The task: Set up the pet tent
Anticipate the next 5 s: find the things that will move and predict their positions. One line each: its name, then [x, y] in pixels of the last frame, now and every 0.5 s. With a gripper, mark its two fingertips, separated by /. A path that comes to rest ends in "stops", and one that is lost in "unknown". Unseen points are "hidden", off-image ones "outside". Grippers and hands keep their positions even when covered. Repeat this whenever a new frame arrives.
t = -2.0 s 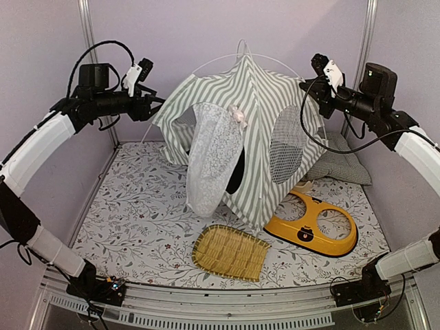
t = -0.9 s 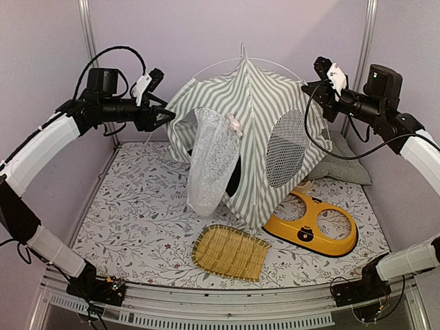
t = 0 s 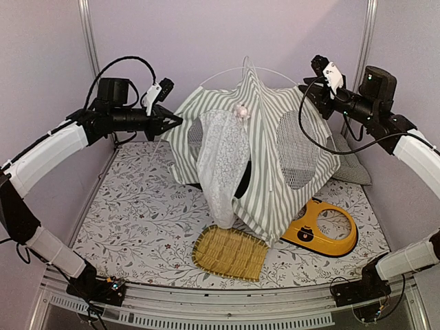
green striped pet tent: [251, 151] [235, 150] [242, 137] [232, 104] [229, 124] [230, 131] [233, 137] stops
robot's left gripper: [182, 121]/[182, 121] [183, 116]/[183, 116] [187, 108]/[187, 108] [166, 92]/[166, 92] [194, 117]/[194, 117] [207, 122]/[207, 122] [223, 127]/[223, 127] [228, 127]/[228, 127] [230, 128]/[230, 128] [231, 129]/[231, 129] [208, 132]/[222, 130]
robot's right gripper: [298, 88]/[303, 81] [293, 86]/[313, 71] [287, 86]/[305, 78] [296, 87]/[310, 85] [252, 141]/[264, 138] [217, 218]/[232, 215] [224, 233]/[235, 231] [220, 241]/[229, 238] [219, 241]/[226, 239] [221, 238]/[221, 238] [221, 235]/[221, 235]

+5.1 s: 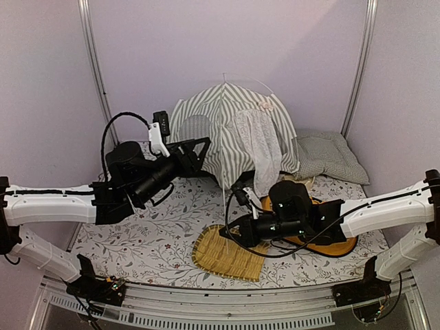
green striped pet tent: [232, 136] [231, 134] [230, 133] [230, 133] [230, 133] [230, 133] [229, 133] [227, 132] stops
robot's left gripper: [196, 142]/[210, 141] [193, 175]/[203, 178] [211, 179]/[220, 183] [217, 174]/[225, 178] [220, 174]/[228, 177] [224, 173]/[224, 173] [221, 186]/[221, 186] [219, 191]/[219, 191] [217, 195]/[217, 195] [216, 198]/[216, 198] [217, 200]/[217, 200]
robot's right gripper: [220, 233]/[220, 233] [217, 227]/[217, 227] [217, 225]/[217, 225] [217, 224]/[217, 224] [217, 224]/[217, 224] [218, 222]/[218, 222] [218, 205]/[218, 205] [215, 189]/[215, 189] [210, 176]/[210, 176] [210, 169]/[210, 169] [205, 166]/[205, 166]

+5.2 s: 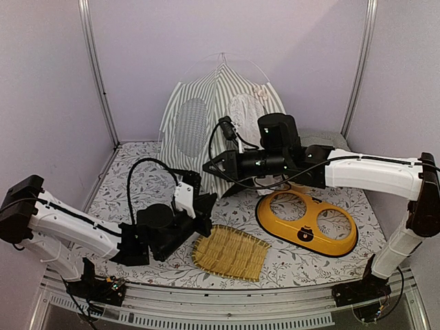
robot's left gripper: [217, 199]/[217, 199] [216, 198]/[216, 198] [216, 198]/[216, 198] [216, 197]/[216, 197] [214, 195]/[214, 195] [213, 197]/[213, 197] [213, 196]/[213, 196] [212, 196]/[212, 196] [209, 196]/[209, 196] [202, 196]/[202, 196] [199, 197]/[199, 197]
robot's right gripper: [206, 165]/[206, 165] [208, 163]/[208, 163] [207, 160]/[207, 160] [207, 159]/[207, 159] [205, 158]/[205, 158] [204, 161]/[204, 161] [206, 162]/[206, 162] [205, 163]/[205, 163] [200, 167]/[200, 167] [197, 169]/[197, 169] [194, 170]/[194, 170]

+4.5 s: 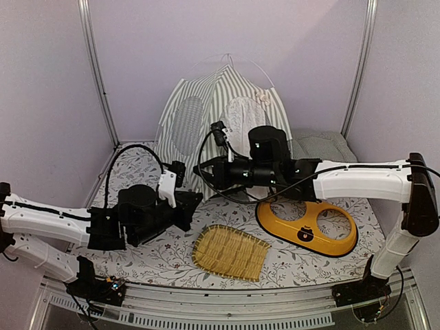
green striped pet tent: [223, 134] [223, 135] [222, 136] [223, 137] [223, 143] [224, 150] [223, 157] [221, 164] stops
robot's left gripper: [201, 196]/[202, 196] [199, 197]/[199, 197] [197, 197]/[198, 197] [195, 191]/[197, 192] [189, 188]/[192, 189] [186, 186]/[189, 187] [184, 183]/[188, 184] [184, 183]/[188, 183] [182, 183]/[189, 184] [178, 168]/[191, 170] [190, 162]/[204, 164]
robot's right gripper: [196, 169]/[196, 169] [194, 171]/[194, 171] [193, 172]/[193, 172] [197, 178]/[197, 178] [197, 179]/[198, 179] [196, 181]/[202, 179] [196, 182]/[205, 179] [196, 182]/[217, 176] [204, 176]/[227, 170] [232, 165]/[254, 161] [257, 159]/[278, 158]

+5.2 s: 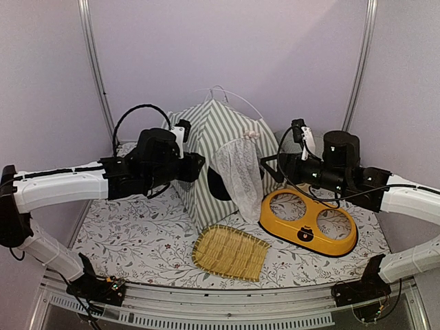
green striped pet tent: [220, 164] [213, 159] [203, 153] [180, 148] [176, 155] [174, 159] stops
robot's left gripper: [191, 158]/[203, 160] [196, 155]/[196, 156] [174, 144]/[174, 144] [150, 138]/[150, 138] [138, 145]/[143, 145] [120, 139]/[137, 139] [143, 148]/[162, 151] [165, 183]/[184, 187] [168, 206]/[186, 209] [170, 213]/[188, 217] [177, 225]/[195, 229]
robot's right gripper: [259, 161]/[280, 160] [263, 162]/[283, 162] [263, 163]/[284, 163] [263, 164]/[283, 163] [257, 171]/[279, 170] [254, 177]/[276, 175] [273, 163]/[295, 166] [292, 143]/[313, 148] [277, 147]/[298, 147] [276, 158]/[297, 157] [289, 158]/[311, 155]

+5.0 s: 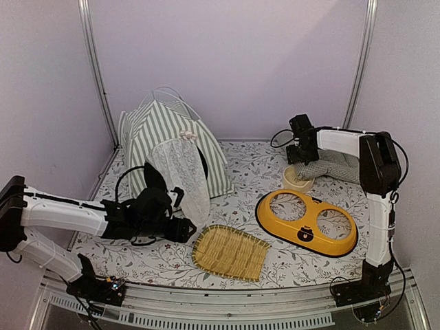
green checked cushion: [324, 159] [323, 159] [322, 159] [319, 152] [314, 138] [301, 141] [292, 172] [271, 214] [268, 219] stops
robot's left gripper: [178, 225]/[196, 230] [187, 229]/[204, 235] [200, 235]/[215, 241] [207, 237]/[222, 244] [210, 210]/[230, 218] [211, 187]/[230, 191] [213, 188]/[230, 191] [199, 206]/[217, 209] [197, 218]/[215, 219] [207, 219]/[223, 219] [222, 216]/[224, 216]
robot's right gripper: [290, 159]/[312, 156] [292, 166]/[309, 164] [301, 161]/[301, 161] [303, 145]/[304, 145] [310, 118]/[311, 118] [314, 118]/[315, 118] [255, 202]/[256, 202] [234, 203]/[259, 200] [277, 171]/[299, 172] [280, 177]/[294, 177] [289, 173]/[289, 173]

